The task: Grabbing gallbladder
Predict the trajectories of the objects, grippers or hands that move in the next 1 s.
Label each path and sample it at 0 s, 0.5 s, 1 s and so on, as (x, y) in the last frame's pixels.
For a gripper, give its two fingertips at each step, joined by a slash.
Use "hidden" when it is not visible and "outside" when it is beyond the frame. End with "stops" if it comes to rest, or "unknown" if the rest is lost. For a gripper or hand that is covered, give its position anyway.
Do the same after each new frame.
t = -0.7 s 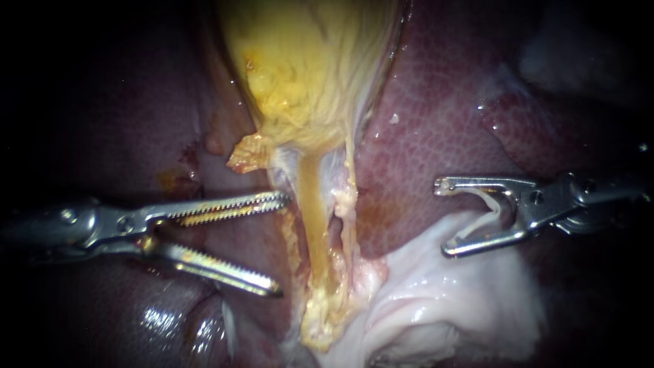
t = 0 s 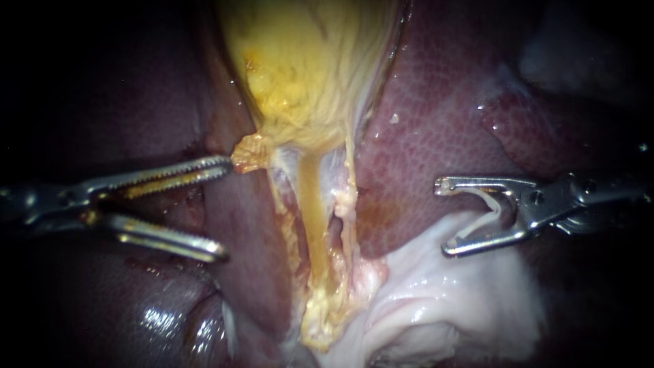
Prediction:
left gripper: (231, 165)/(225, 254) (225, 111)/(226, 192) (268, 122)/(269, 184)

